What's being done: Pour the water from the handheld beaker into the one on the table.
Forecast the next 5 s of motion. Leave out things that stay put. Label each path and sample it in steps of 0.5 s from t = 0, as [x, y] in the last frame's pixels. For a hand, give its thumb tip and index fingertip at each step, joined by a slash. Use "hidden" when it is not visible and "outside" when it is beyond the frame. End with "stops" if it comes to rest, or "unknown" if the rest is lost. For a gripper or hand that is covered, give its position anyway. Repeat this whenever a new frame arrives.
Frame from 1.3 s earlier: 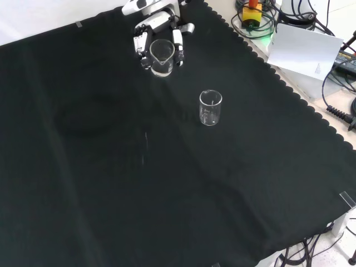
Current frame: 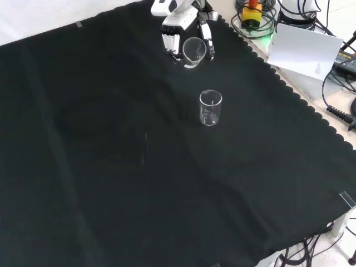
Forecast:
clear glass beaker: [194, 52] [198, 57] [203, 62] [206, 68] [210, 73] [214, 78] [209, 76] [208, 75] [209, 76] stops
white five-fingered robot hand: [211, 57]/[179, 61] [215, 61]/[184, 67] [219, 65]/[189, 74] [222, 70]/[193, 81] [227, 73]/[197, 86] [231, 77]/[202, 92] [226, 75]/[195, 89] [224, 75]/[193, 89] [225, 76]/[195, 90] stops

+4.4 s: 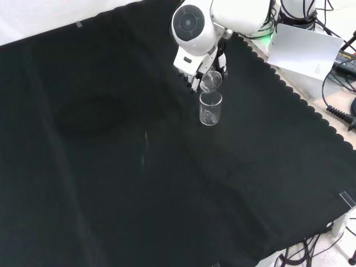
white five-fingered robot hand: [225, 77]/[195, 91] [226, 77]/[195, 92] [226, 78]/[196, 92] [227, 78]/[196, 93] [227, 78]/[196, 93] [228, 78]/[197, 94] [229, 78]/[198, 94] [230, 78]/[198, 93] [229, 77]/[198, 92] [229, 75]/[198, 91] [224, 69]/[194, 84]

